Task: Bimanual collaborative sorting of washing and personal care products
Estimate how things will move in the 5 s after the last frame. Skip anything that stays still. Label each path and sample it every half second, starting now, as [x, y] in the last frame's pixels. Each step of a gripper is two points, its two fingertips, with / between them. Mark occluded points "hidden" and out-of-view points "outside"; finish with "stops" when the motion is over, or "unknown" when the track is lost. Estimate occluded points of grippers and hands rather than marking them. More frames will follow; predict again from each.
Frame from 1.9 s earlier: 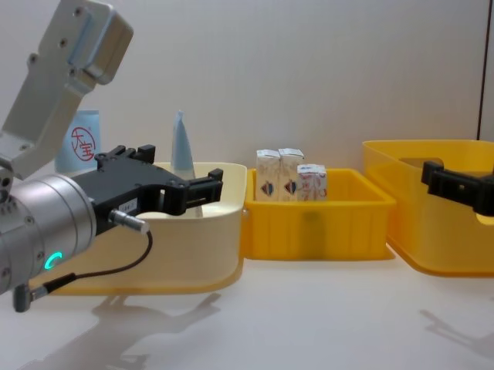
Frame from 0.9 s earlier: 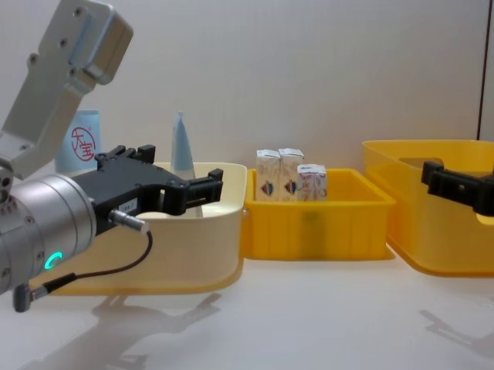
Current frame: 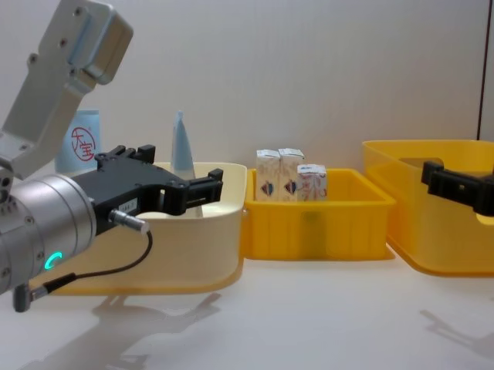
right gripper: [428, 173]/[492, 163] [417, 163]/[489, 153] [381, 125]/[452, 118] [342, 132]/[408, 125] [303, 140]/[364, 133] [298, 149]/[357, 143] [289, 158]/[348, 154] [280, 166]/[338, 164] [269, 175]/[328, 173] [266, 182]/[324, 177] [274, 183]/[317, 178]

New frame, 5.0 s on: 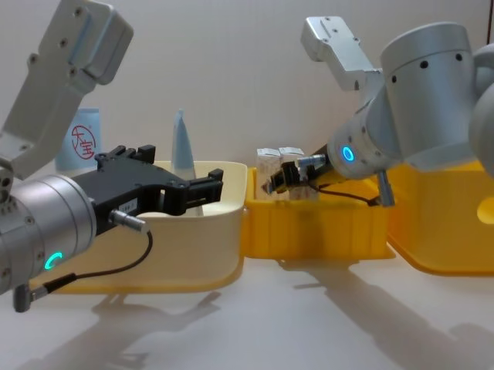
white soap box with pink print: [304, 203] [306, 203] [306, 203] [305, 182] [311, 116] [358, 97] [414, 91] [448, 113] hidden hidden hidden
left gripper: [148, 156]/[217, 183] [148, 156]/[217, 183] [148, 156]/[217, 183] [148, 156]/[217, 183] [148, 156]/[217, 183] [148, 156]/[217, 183] [148, 156]/[217, 183] [148, 156]/[217, 183] [148, 156]/[217, 183] [143, 142]/[211, 170] [143, 122]/[210, 146]
right gripper: [274, 183]/[317, 178] [284, 181]/[313, 178] [284, 181]/[313, 178] [282, 159]/[312, 157] [292, 95]/[319, 93] [339, 75]/[365, 74] [393, 70]/[421, 69] [426, 89]/[454, 89] [412, 115]/[468, 113] [409, 122]/[469, 120] [409, 123]/[469, 122]

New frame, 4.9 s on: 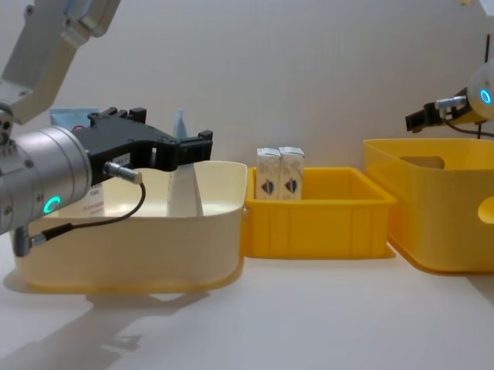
left gripper: [140, 119]/[207, 145] [158, 134]/[221, 150] [162, 138]/[223, 154] [156, 145]/[215, 162] [150, 152]/[208, 171] [146, 157]/[202, 177] [150, 157]/[206, 177] [156, 157]/[205, 174] [165, 159]/[199, 170] [174, 161]/[193, 168] [176, 162]/[192, 167]

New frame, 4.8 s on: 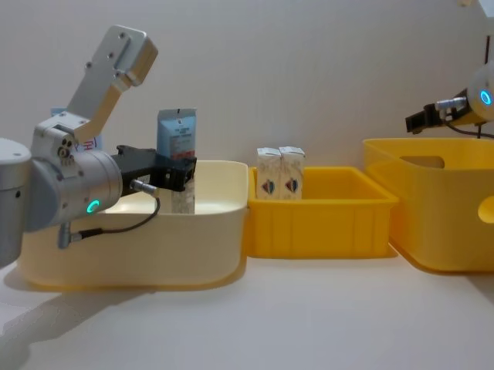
blue and white tube: [176, 179] [176, 179] [176, 179] [176, 179] [177, 177] [179, 172] [196, 104] [204, 44] [208, 41] [221, 44] [234, 48]
blue and white tube with red logo: [80, 180] [80, 180] [80, 180] [80, 180] [81, 179] [83, 177] [96, 146] [110, 174] [116, 220] stops
cream plastic bin: [132, 224] [132, 224] [132, 224] [132, 224] [132, 223] [134, 221] [140, 199] [130, 229] stops
left gripper: [176, 162]/[192, 167] [176, 162]/[192, 167] [176, 162]/[192, 167] [176, 162]/[192, 167] [177, 159]/[194, 165] [181, 153]/[197, 159] [197, 90]/[213, 96] [207, 16]/[223, 21] [212, 10]/[228, 15] [224, 12]/[240, 16] [237, 16]/[253, 19]
right gripper: [409, 124]/[469, 123] [409, 124]/[469, 123] [409, 124]/[469, 123] [409, 124]/[469, 123] [409, 124]/[469, 123] [409, 124]/[469, 123] [409, 124]/[469, 123] [409, 124]/[469, 123] [409, 124]/[469, 123] [402, 119]/[460, 116] [384, 109]/[438, 104]

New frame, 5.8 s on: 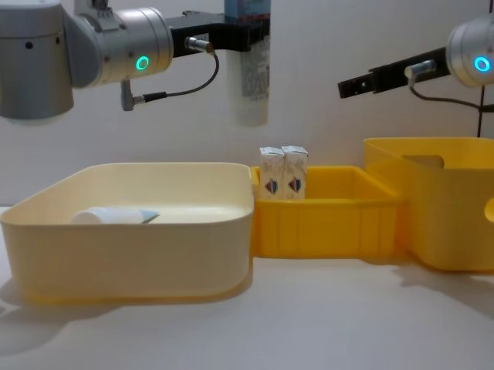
blue and white tube: [248, 57] [250, 56] [252, 54] [254, 52] [253, 56] [253, 60] [256, 58] [261, 52] [258, 55] [255, 55] [252, 54]
left gripper: [251, 26]/[266, 29] [257, 23]/[271, 25] [263, 20]/[276, 21] [269, 16]/[282, 17] [268, 21]/[280, 23] [266, 26]/[279, 29] [269, 23]/[281, 26] [272, 15]/[285, 15] [268, 15]/[281, 16] [266, 13]/[279, 14] [265, 12]/[278, 13]
right gripper: [341, 90]/[385, 82] [311, 87]/[353, 75] [281, 83]/[321, 67] [251, 79]/[289, 59] [245, 85]/[286, 71] [240, 91]/[283, 84] [229, 96]/[275, 96] [234, 92]/[279, 94] [236, 89]/[280, 92] [225, 89]/[264, 89] [213, 89]/[249, 87]

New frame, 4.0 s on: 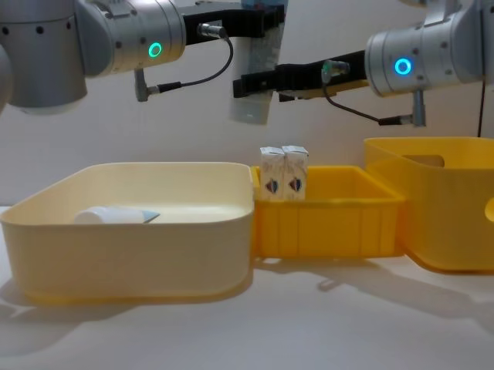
blue and white tube: [258, 55] [255, 55] [252, 54] [249, 54] [249, 54] [249, 54] [294, 41] [340, 28] [387, 20] [439, 32] [476, 46]
left gripper: [268, 15]/[281, 16] [266, 13]/[279, 14] [265, 12]/[278, 13] [264, 12]/[277, 12] [264, 12]/[277, 12] [258, 12]/[286, 10] [253, 12]/[290, 11] [248, 13]/[293, 12] stops
right gripper: [236, 89]/[280, 92] [225, 89]/[264, 89] [213, 89]/[249, 87] [206, 89]/[239, 86] [205, 89]/[238, 86] [205, 89]/[238, 86] [251, 77]/[284, 74] [297, 66]/[329, 62] [345, 59]/[378, 56] [404, 74]/[437, 72] [446, 94]/[479, 91]

